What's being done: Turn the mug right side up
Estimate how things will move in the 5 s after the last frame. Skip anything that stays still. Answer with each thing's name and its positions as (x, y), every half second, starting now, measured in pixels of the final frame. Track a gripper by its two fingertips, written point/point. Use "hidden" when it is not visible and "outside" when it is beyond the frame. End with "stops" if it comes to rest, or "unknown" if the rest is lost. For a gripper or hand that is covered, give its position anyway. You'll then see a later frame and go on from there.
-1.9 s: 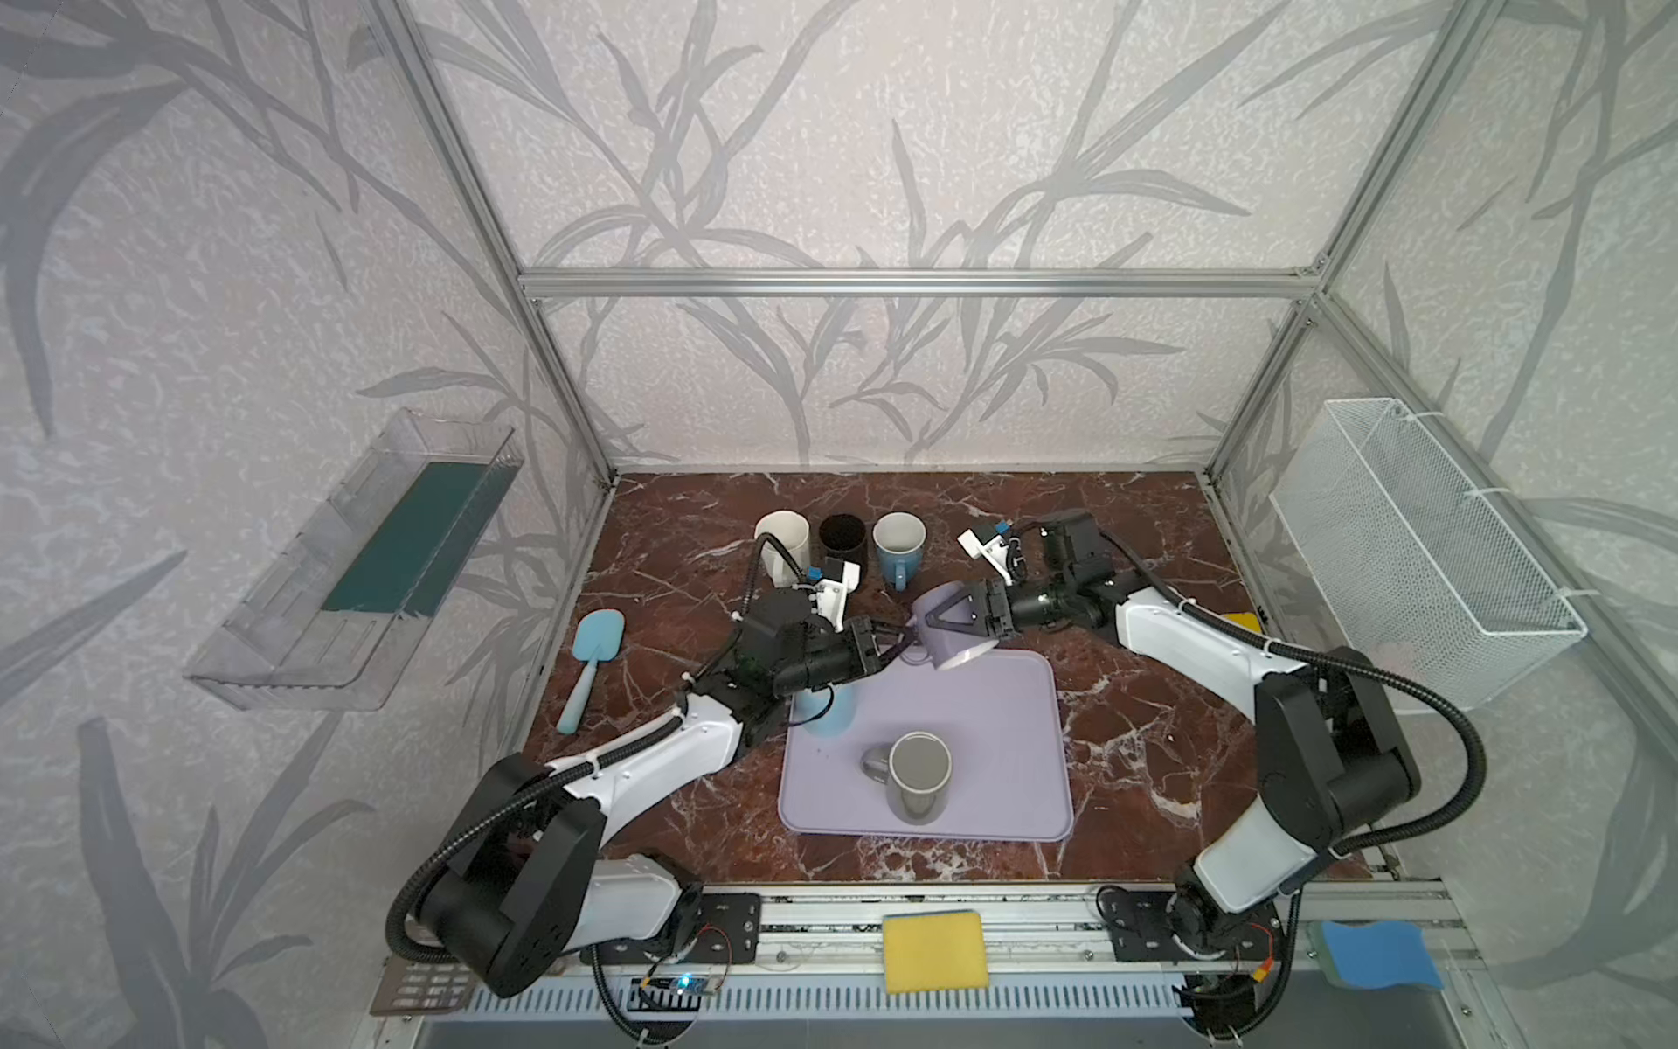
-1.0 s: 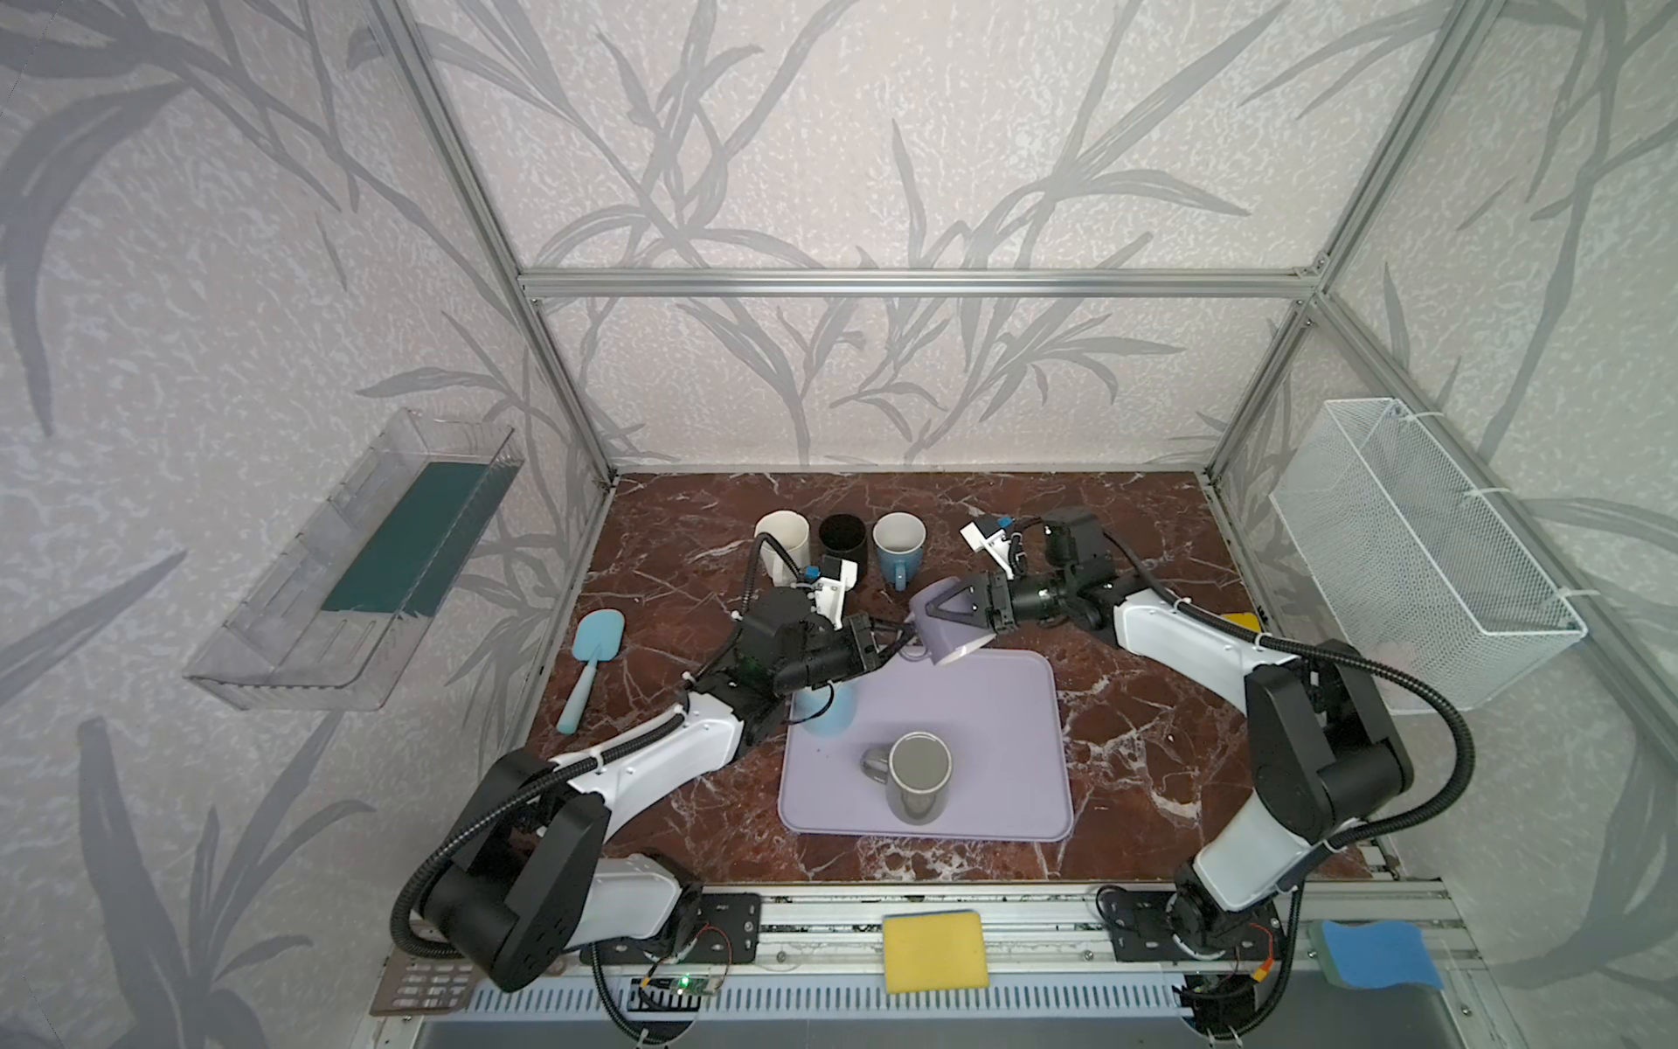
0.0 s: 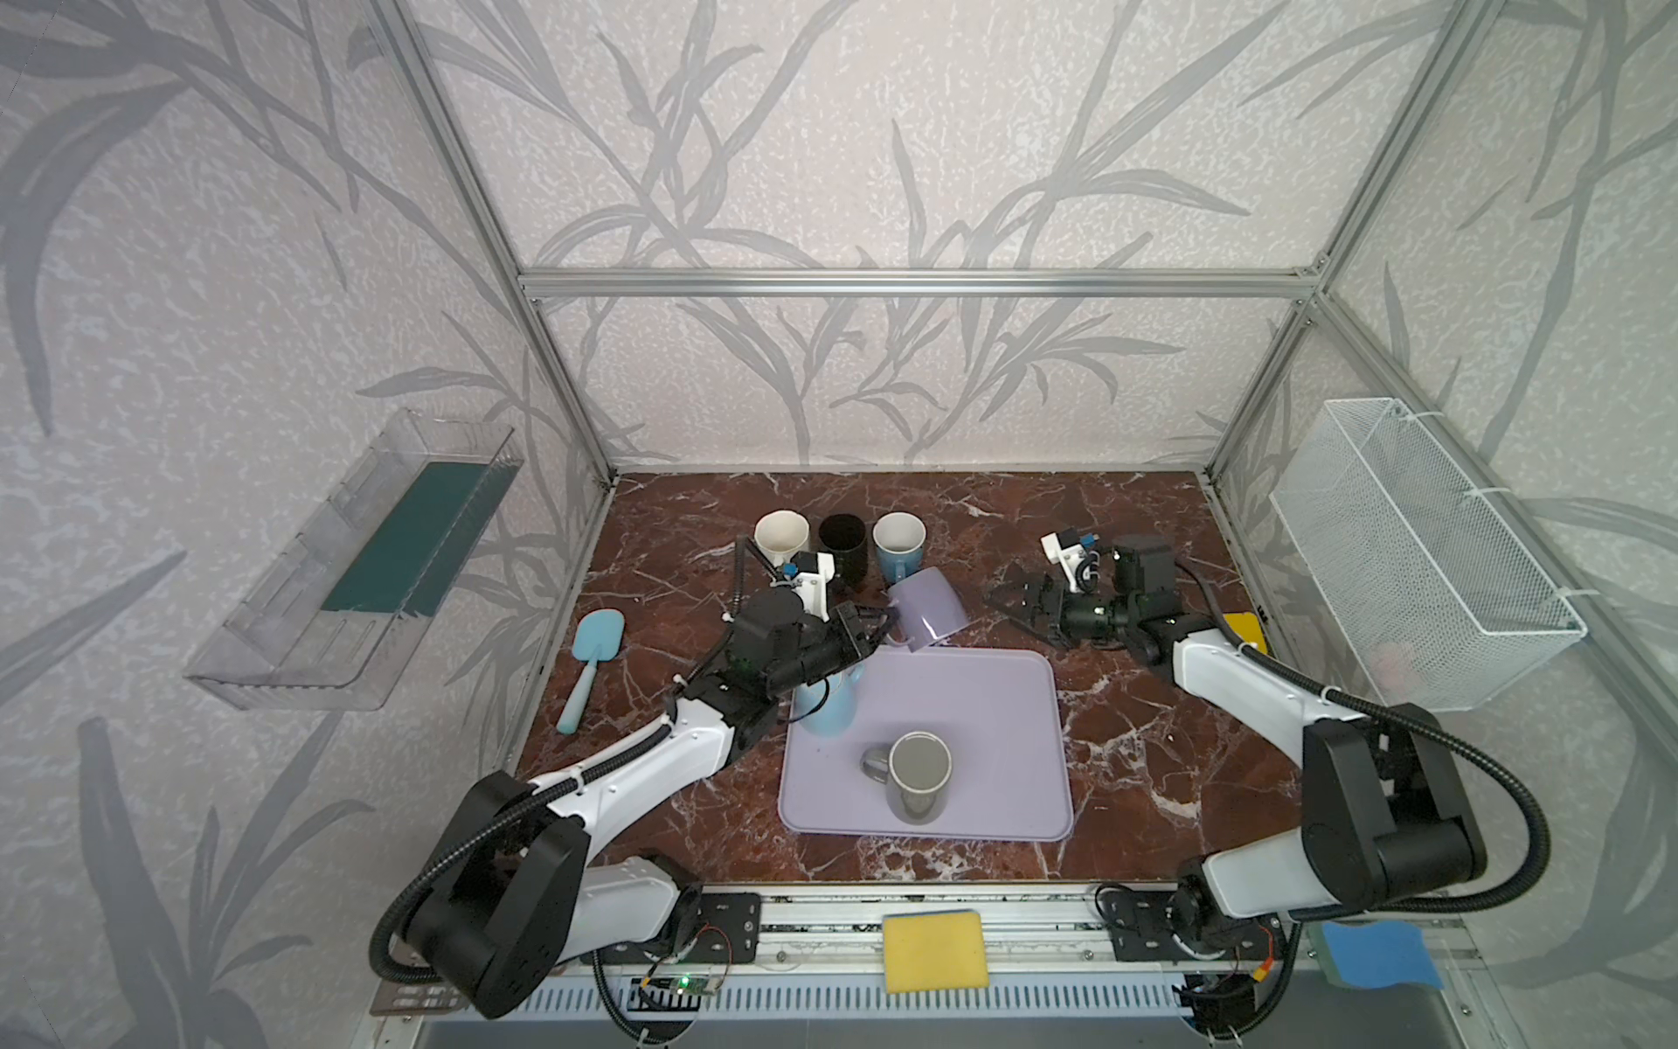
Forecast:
lavender mug: (926, 608) (939, 601) (957, 590) (968, 580) (970, 572) (970, 564) (970, 553) (978, 553) (994, 564) stops
robot's left gripper: (892, 617)/(896, 615) (907, 609)/(910, 606) (924, 601)/(928, 598) (934, 592)/(938, 590) (936, 587)/(939, 585) (935, 581)/(938, 579) (936, 577)/(938, 574) (945, 580)/(947, 577) (959, 593)/(961, 590) stops
robot's right gripper: (984, 599)/(1008, 620) (962, 645)/(981, 671) (953, 631)/(965, 659) (956, 611)/(959, 637) (940, 607)/(938, 626) (944, 595)/(941, 605) (949, 590)/(948, 595) (958, 592)/(958, 597) (974, 606)/(976, 610) stops

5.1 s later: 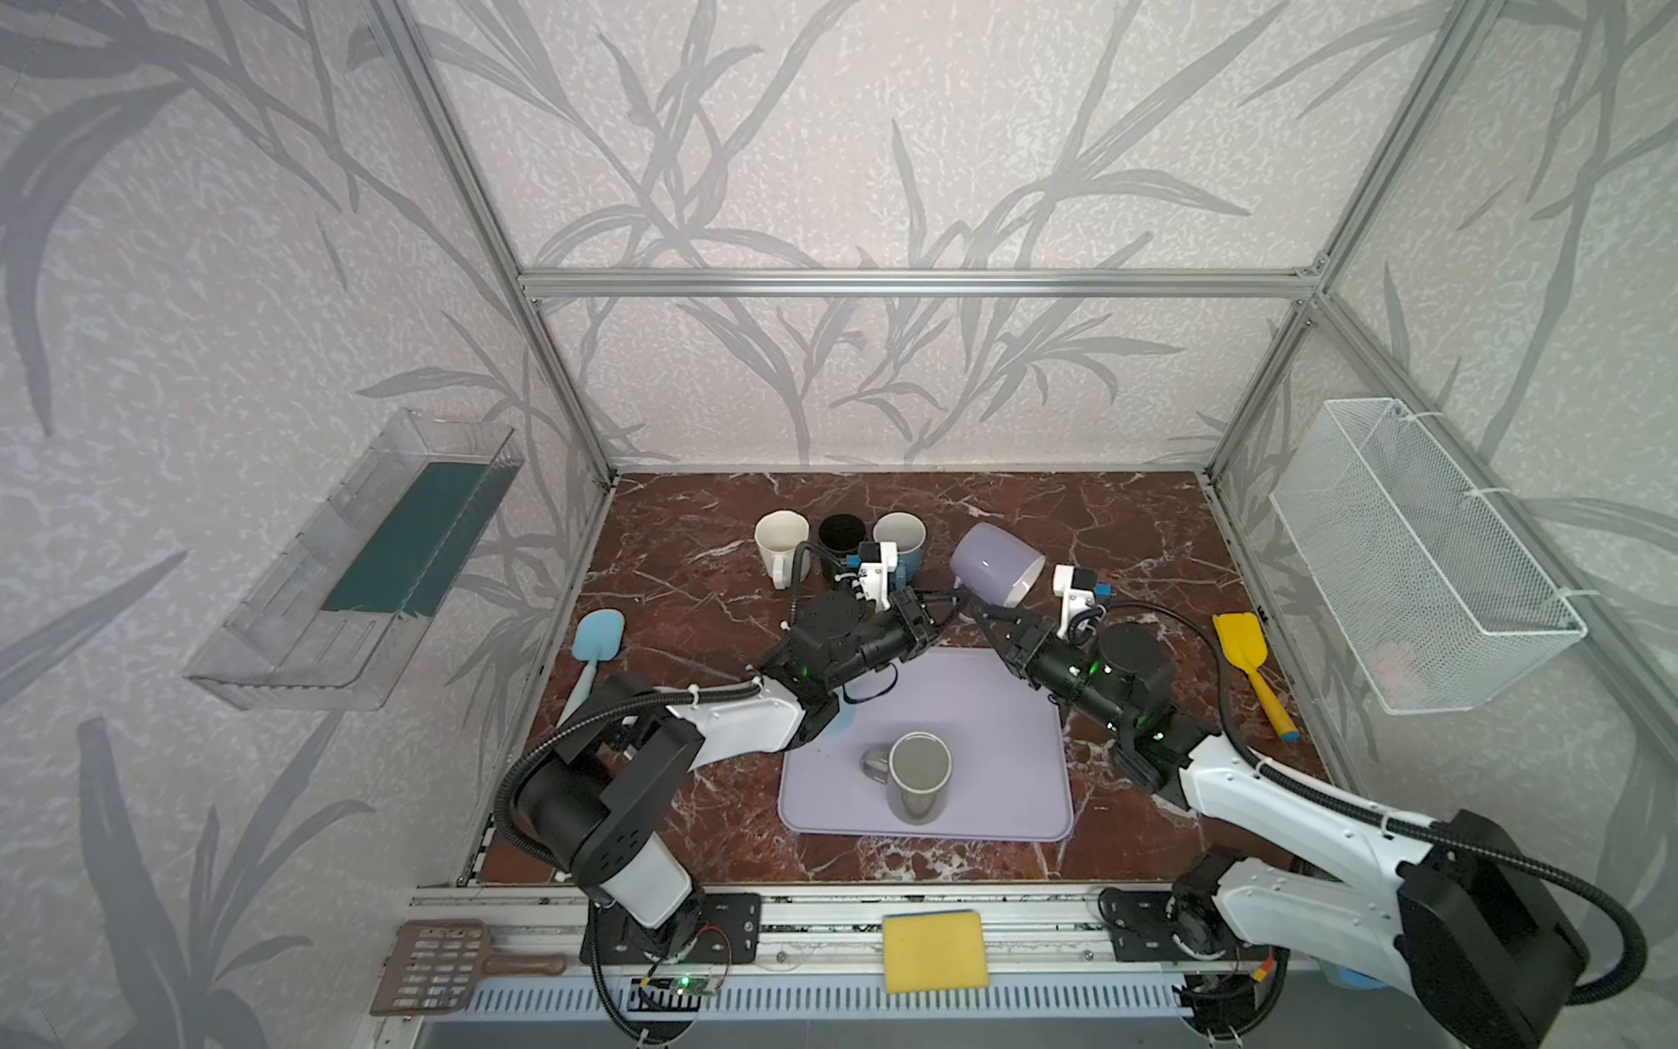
lavender mug: (996, 566) (996, 564) (999, 561) (1000, 574) (1000, 582) (990, 567) (970, 561) (962, 561) (958, 554) stops
robot's left gripper: (966, 599)/(968, 596) (968, 596)/(970, 594) (971, 597)/(973, 594) (970, 596)/(973, 591) (939, 585)/(944, 579) (888, 587)/(901, 585) (856, 608)/(870, 606) (842, 619)/(856, 617) (831, 625)/(845, 623) (829, 633)/(843, 631) (825, 638)/(839, 636)
robot's right gripper: (974, 609)/(978, 616) (974, 603)/(978, 610) (974, 601)/(976, 605) (977, 601)/(981, 606) (982, 625)/(988, 629) (979, 609)/(987, 612) (963, 587)/(973, 588) (969, 594)/(979, 594) (966, 582)/(976, 582) stops

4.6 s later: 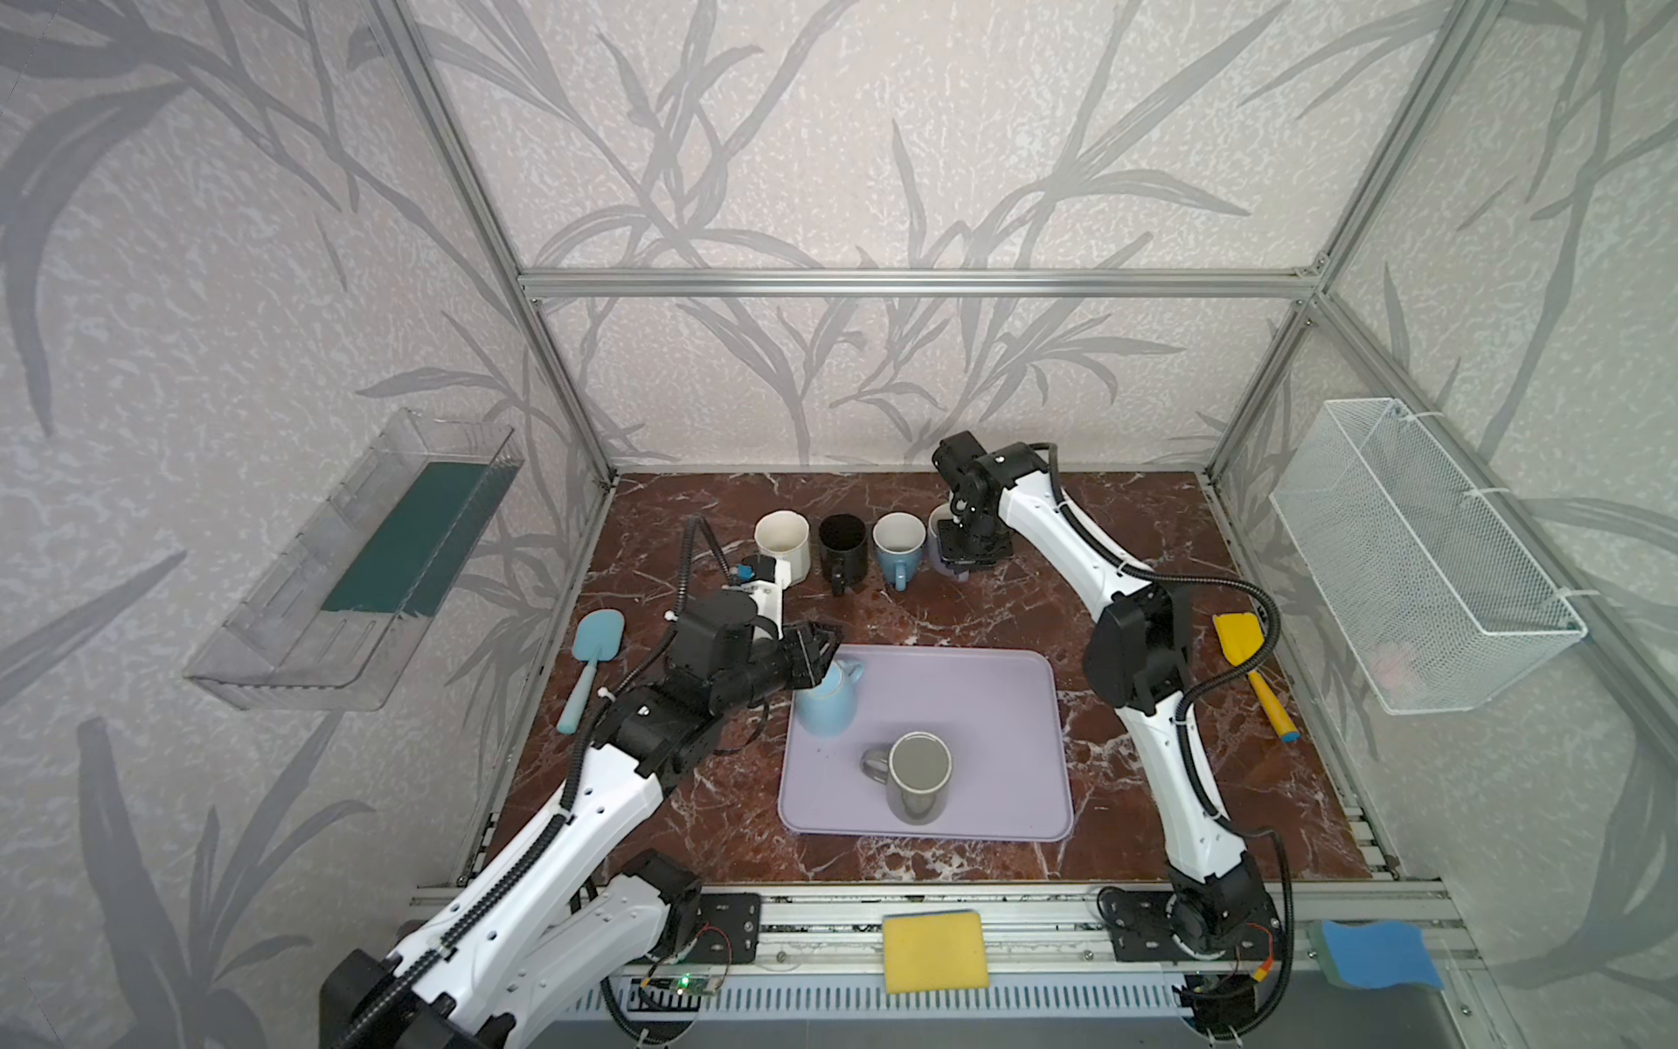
robot's left gripper: (828, 634)/(842, 632) (825, 638)/(839, 636) (825, 640)/(839, 638) (824, 640)/(838, 638) (823, 649)/(839, 648) (819, 663)/(836, 661) (835, 720)/(854, 721) (839, 744)/(863, 748) (838, 749)/(863, 755) (842, 727)/(868, 733) (856, 727)/(881, 733)
robot's right gripper: (956, 568)/(966, 568) (959, 575)/(968, 574) (960, 583)/(970, 583) (960, 586)/(971, 586) (955, 597)/(983, 595) (973, 598)/(1004, 597) (983, 637)/(1013, 631) (968, 699)/(992, 685) (959, 792)/(977, 768) (935, 819)/(952, 794) (933, 788)/(952, 766)

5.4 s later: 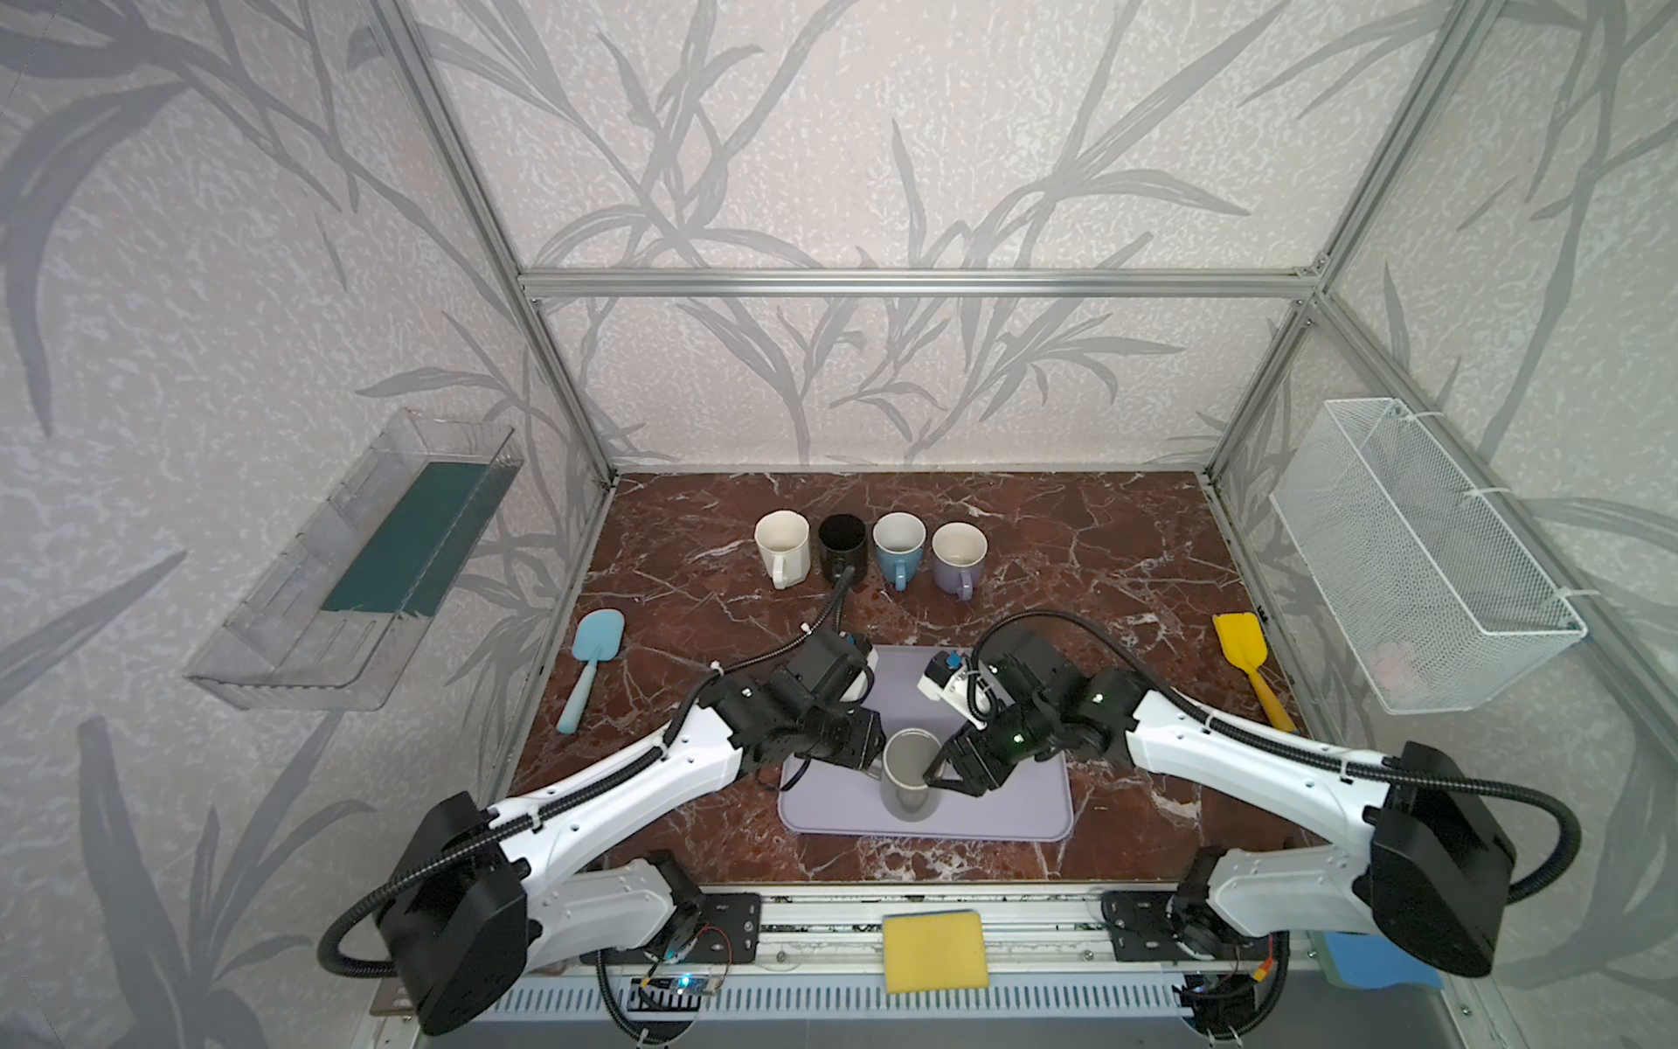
grey mug: (910, 774) (918, 771) (926, 771) (933, 769) (946, 762) (958, 758) (962, 758) (962, 753) (962, 743) stops
robot's left gripper: (860, 740)/(885, 746) (863, 756)/(888, 764) (871, 766)/(895, 776) (880, 769)/(904, 781) (896, 754)/(919, 769) (909, 748)/(930, 766) (911, 738)/(931, 757) (916, 747)/(932, 770) (926, 750)/(935, 765) stops
robot's right gripper: (927, 780)/(946, 760) (925, 751)/(944, 733) (927, 730)/(945, 713) (941, 712)/(961, 694) (953, 693)/(976, 674) (965, 690)/(990, 670) (968, 691)/(995, 670) (973, 687)/(1000, 666) (976, 687)/(1004, 667) stops

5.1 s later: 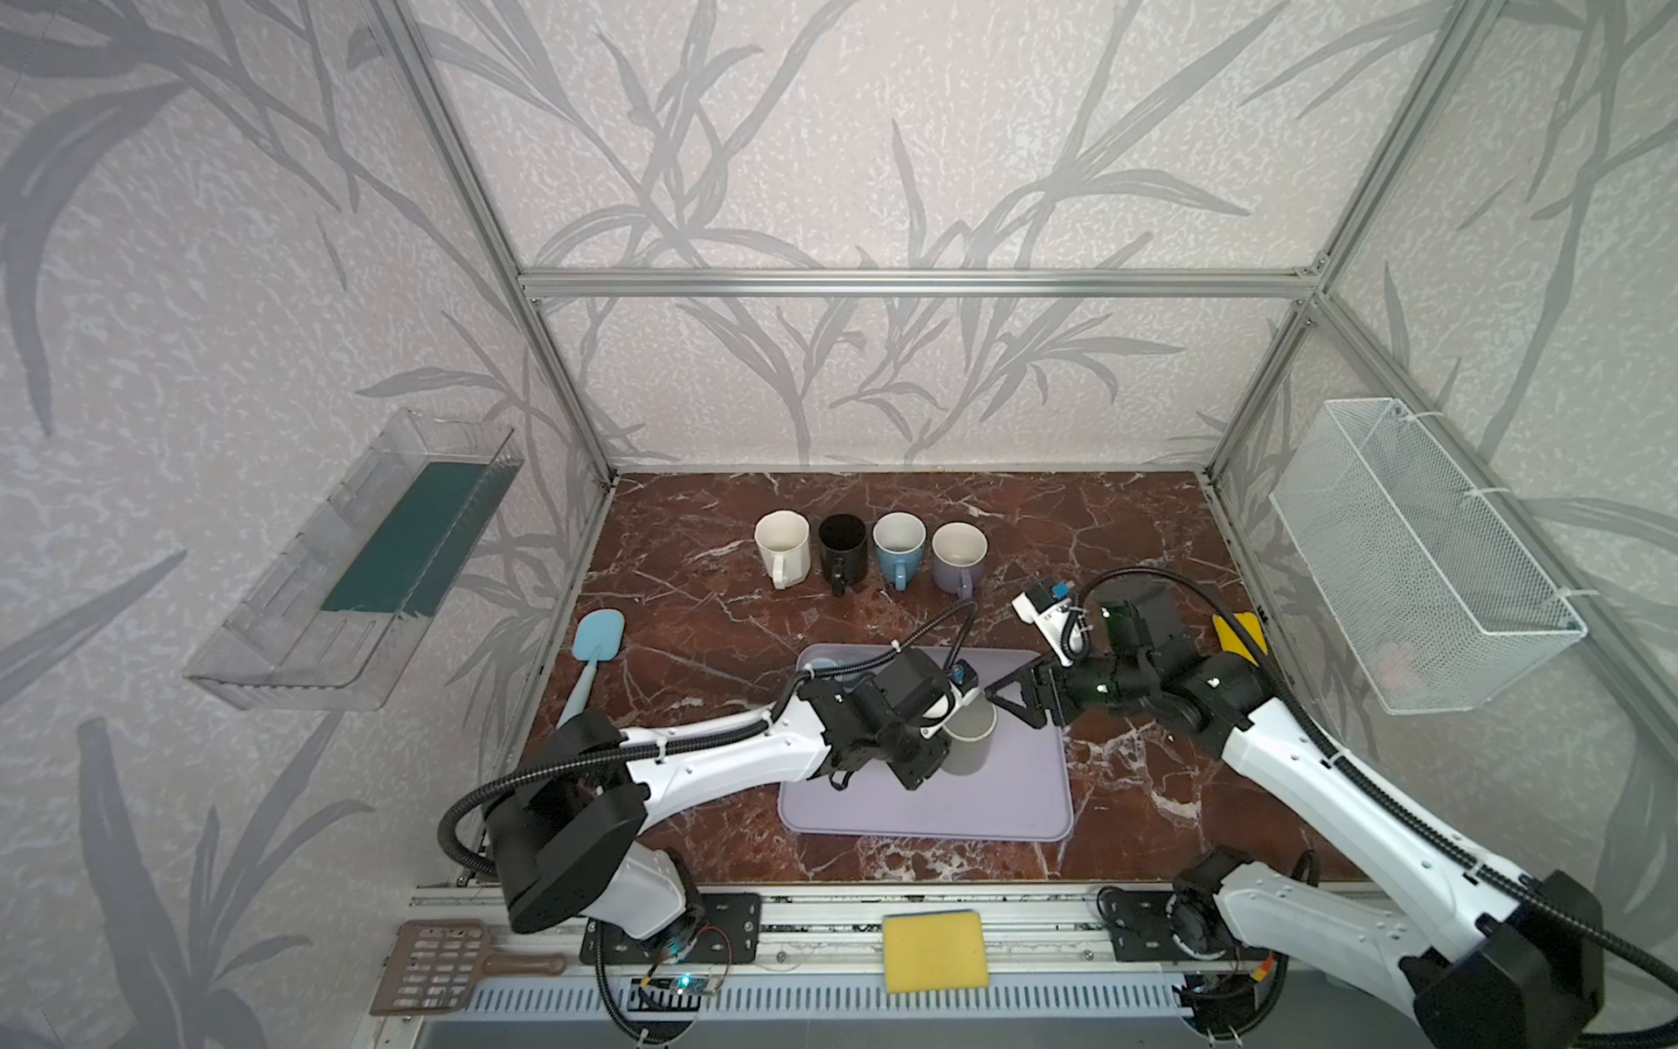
grey mug: (962, 732) (960, 721) (958, 704) (962, 669) (947, 624) (957, 616) (965, 591) (973, 564) (955, 555) (938, 540) (939, 530)
robot's left gripper: (929, 738)/(942, 755) (933, 736)/(940, 744) (935, 723)/(940, 728) (940, 686)/(947, 691) (927, 649)/(934, 652) (936, 640)/(943, 642) (949, 619)/(955, 622) (956, 599)/(962, 601) (938, 594)/(943, 597) (924, 576)/(928, 577) (923, 566)/(926, 567)
robot's right gripper: (987, 693)/(1015, 677) (991, 700)/(1019, 685) (989, 686)/(1017, 675) (994, 675)/(1021, 669) (988, 687)/(1007, 686) (966, 675)/(980, 676) (965, 652)/(973, 655) (974, 621)/(975, 622) (964, 596)/(961, 598) (951, 585)/(945, 584) (955, 575)/(950, 574)

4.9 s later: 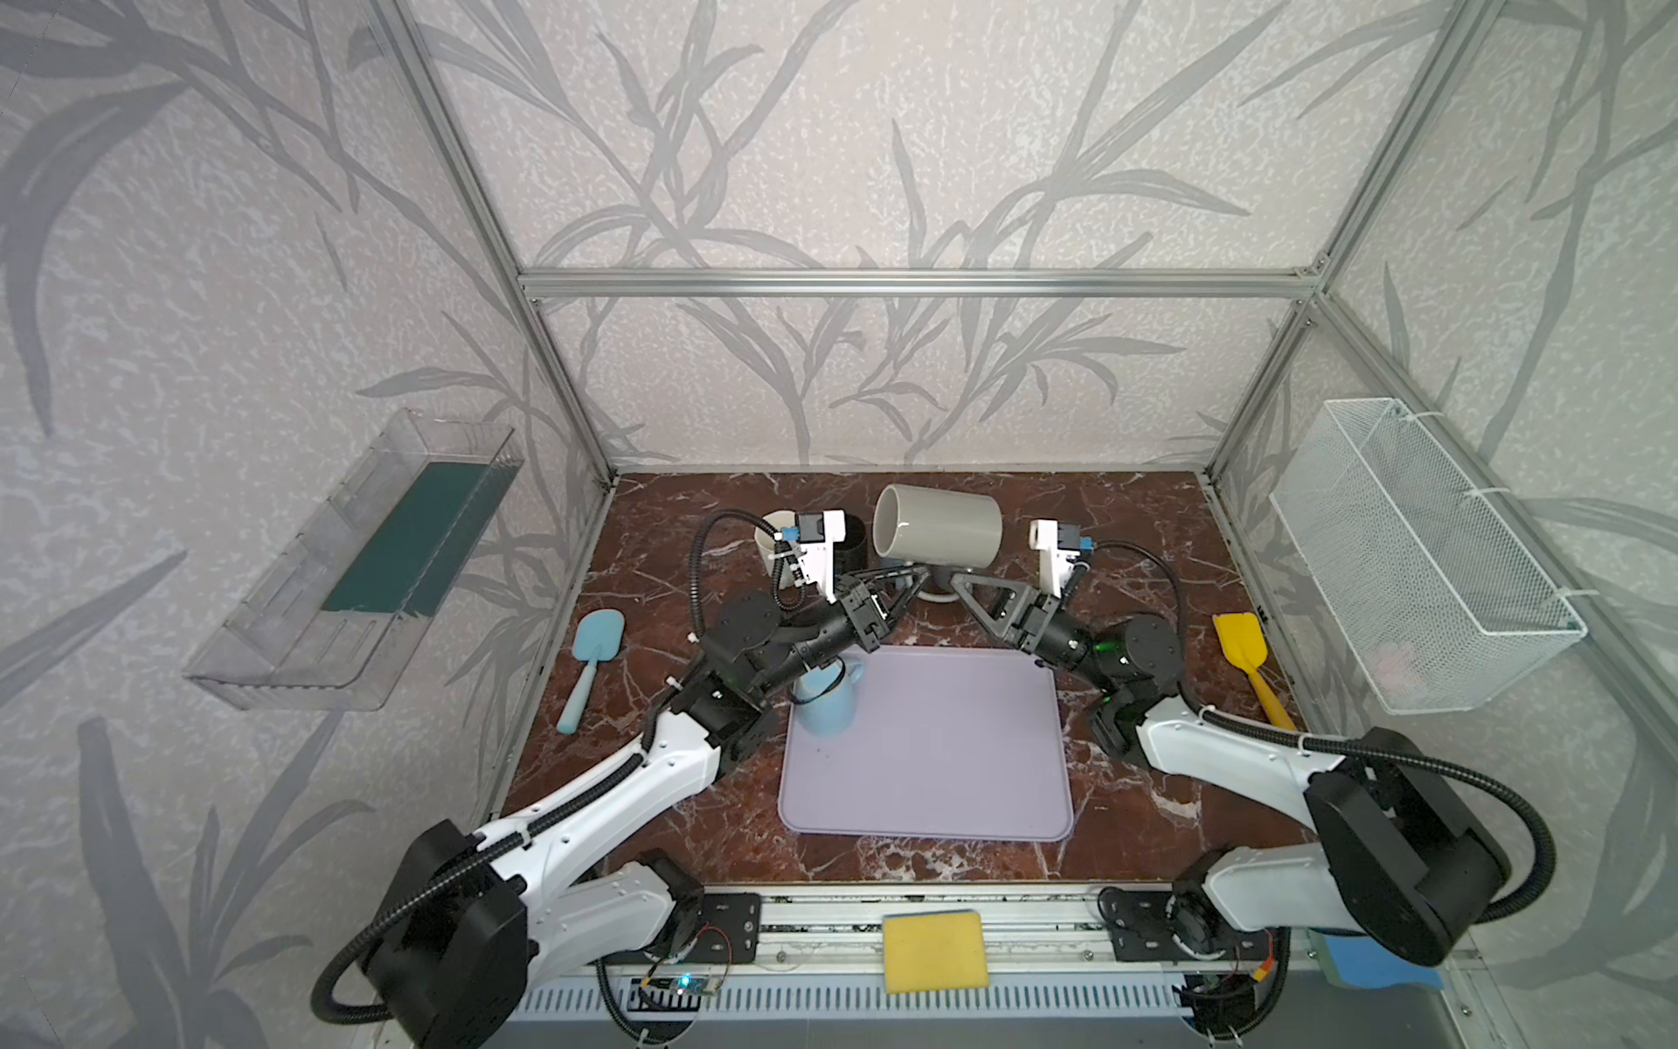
grey mug: (936, 530) (949, 530) (951, 538) (952, 549) (954, 564) (1025, 583) (1043, 593) (1041, 580) (1039, 566) (1035, 558) (1026, 556)
robot's left gripper: (921, 567)/(924, 568) (935, 570)/(937, 571) (934, 571)/(941, 573) (919, 587)/(931, 591) (884, 599)/(902, 604) (874, 610)/(894, 614) stops
robot's right gripper: (954, 576)/(949, 576) (954, 573)/(951, 573) (958, 575)/(956, 575) (959, 588)/(959, 589) (966, 596)/(968, 597) (1030, 621)/(1035, 623) (1055, 622)/(1063, 624) (1062, 605)/(1071, 607) (1052, 582)/(1061, 583) (1040, 581)/(1049, 581) (1027, 574)/(1036, 574)

